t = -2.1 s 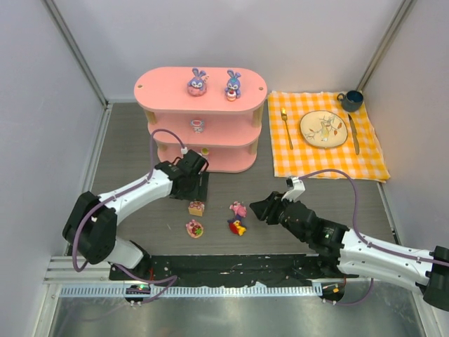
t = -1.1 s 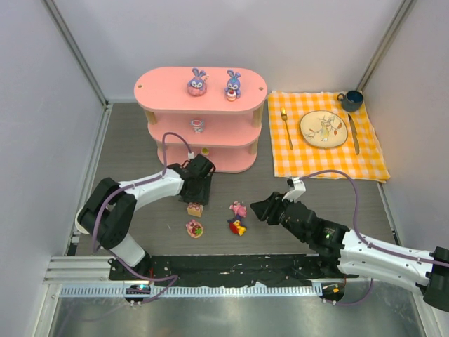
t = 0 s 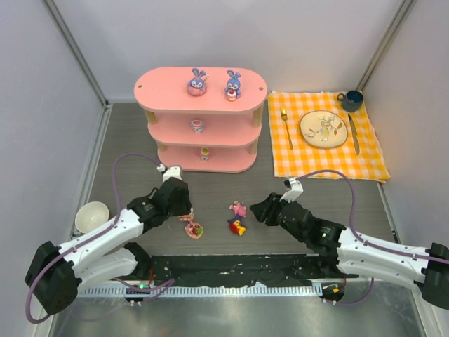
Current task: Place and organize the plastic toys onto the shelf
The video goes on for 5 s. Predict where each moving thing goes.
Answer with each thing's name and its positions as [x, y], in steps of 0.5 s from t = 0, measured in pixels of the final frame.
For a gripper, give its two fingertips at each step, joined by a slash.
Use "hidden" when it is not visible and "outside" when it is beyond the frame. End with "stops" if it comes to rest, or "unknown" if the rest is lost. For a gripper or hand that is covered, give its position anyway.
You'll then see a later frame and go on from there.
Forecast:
pink bear figure with strawberry hat: [187, 214] [178, 176] [168, 124] [155, 83] [157, 74] [160, 74] [162, 79] stops
robot's left gripper: [181, 205]/[190, 204] [168, 168]/[178, 167] [155, 116]/[167, 116] [145, 74]/[157, 74] [147, 57]/[159, 57] [152, 67]/[162, 66] [154, 70]/[165, 70] [155, 73]/[166, 73] stops
robot's right gripper: [251, 207]/[258, 207] [251, 208]/[258, 208] [250, 207]/[257, 207] [255, 207]/[262, 207] [258, 207]/[265, 207] [259, 207]/[266, 208] [261, 207]/[268, 208] stops

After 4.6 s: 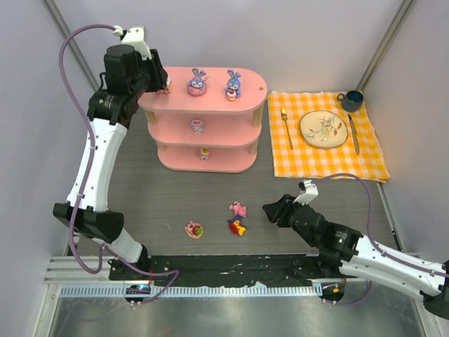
robot's left gripper: [156, 74]/[166, 73] [156, 75]/[169, 74] [152, 76]/[174, 75] [146, 68]/[172, 65] [121, 101]/[148, 95] [149, 163]/[169, 156] [187, 211]/[207, 207] [191, 233]/[213, 227] [184, 231]/[203, 219] [181, 237]/[201, 224] [191, 235]/[203, 228]

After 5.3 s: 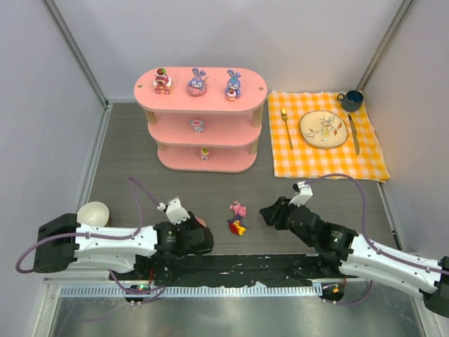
robot's left gripper: [197, 230]/[202, 227] [205, 231]/[214, 231] [202, 232]/[217, 236] [198, 228]/[220, 229] [202, 234]/[220, 235] [200, 234]/[214, 233] [201, 234]/[213, 233] [194, 235]/[205, 234] stops

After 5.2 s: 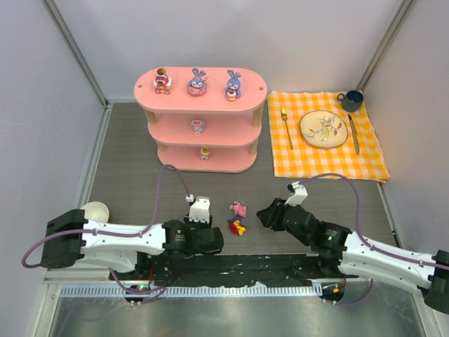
round pink strawberry tart toy: hidden [210, 207] [215, 177] [221, 147] [223, 138] [222, 136] [223, 132] [223, 130] [223, 129] hidden hidden
robot's left gripper: [200, 232]/[208, 233] [203, 221]/[210, 223] [206, 178]/[214, 180] [216, 145]/[223, 147] [219, 139]/[226, 140] [219, 134]/[224, 136] [222, 134]/[226, 135] [222, 132]/[225, 132] [221, 131]/[223, 131] [215, 129]/[227, 132] [212, 129]/[227, 131]
robot's right gripper: [258, 213]/[265, 214] [258, 214]/[265, 214] [259, 213]/[266, 213] [261, 213]/[268, 213] [263, 214]/[271, 214] stops

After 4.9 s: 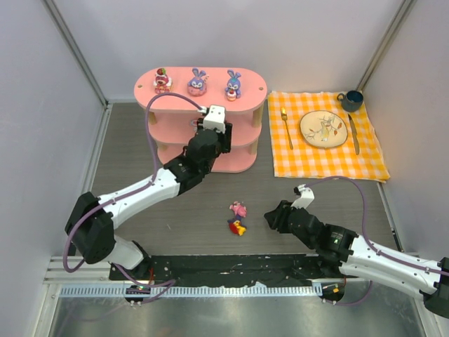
robot's left gripper: [214, 128]/[229, 131] [198, 132]/[214, 134] [196, 184]/[210, 185] [204, 200]/[218, 200] [208, 203]/[223, 204] [217, 203]/[232, 204] [227, 208]/[233, 209] [230, 212]/[230, 212] [219, 213]/[222, 213] [220, 209]/[233, 211] [222, 215]/[236, 218]
robot's right gripper: [266, 215]/[273, 216] [267, 212]/[275, 212] [250, 224]/[258, 223] [242, 222]/[249, 221] [235, 228]/[240, 227] [260, 208]/[264, 208] [258, 210]/[260, 210] [246, 211]/[248, 211] [237, 219]/[238, 218] [247, 209]/[251, 208] [257, 212]/[263, 211]

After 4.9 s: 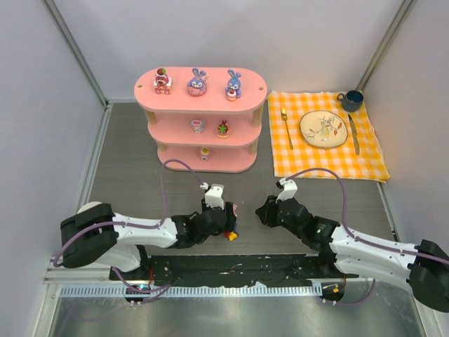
small pink figurine: [231, 211] [232, 211] [239, 203] [266, 162] stops
robot's left gripper: [222, 214]/[236, 217] [226, 214]/[237, 216] [230, 214]/[234, 215] [228, 212]/[228, 212] [218, 207]/[233, 211] [210, 207]/[226, 210] [207, 208]/[224, 211] [204, 207]/[221, 210] [202, 208]/[219, 210] [200, 208]/[217, 210] [198, 208]/[214, 210]
robot's right gripper: [257, 211]/[262, 210] [259, 212]/[265, 211] [260, 213]/[266, 212] [261, 213]/[267, 212] [273, 175]/[284, 177] [268, 156]/[278, 158] [266, 156]/[275, 156] [267, 158]/[272, 158] [267, 163]/[272, 164] [265, 160]/[273, 161] [264, 157]/[272, 158]

